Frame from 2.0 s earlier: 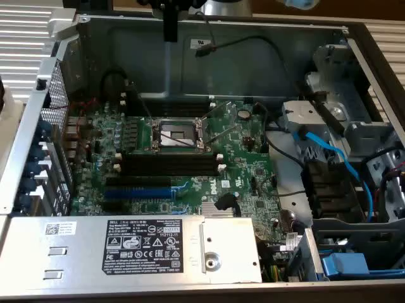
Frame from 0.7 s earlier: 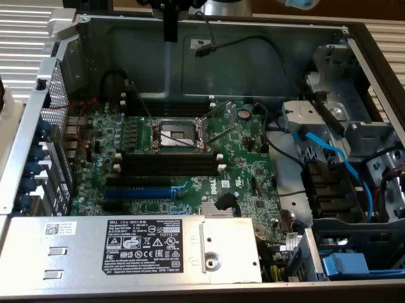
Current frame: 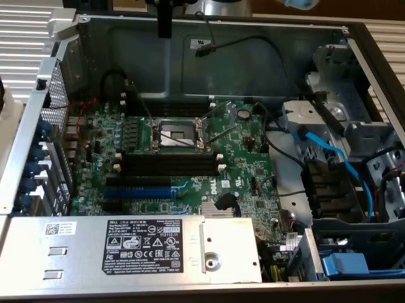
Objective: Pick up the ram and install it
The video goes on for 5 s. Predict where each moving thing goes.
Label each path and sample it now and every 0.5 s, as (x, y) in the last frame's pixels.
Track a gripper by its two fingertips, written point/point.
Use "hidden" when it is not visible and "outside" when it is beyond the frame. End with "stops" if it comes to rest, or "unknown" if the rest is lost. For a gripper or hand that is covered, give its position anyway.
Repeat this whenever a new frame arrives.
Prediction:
gripper: (165, 33)/(164, 33) (153, 33)/(152, 33) (129, 33)/(128, 33) (94, 32)/(94, 32) (65, 33)/(64, 33) (38, 32)/(37, 32) (5, 31)/(4, 31) outside outside outside outside

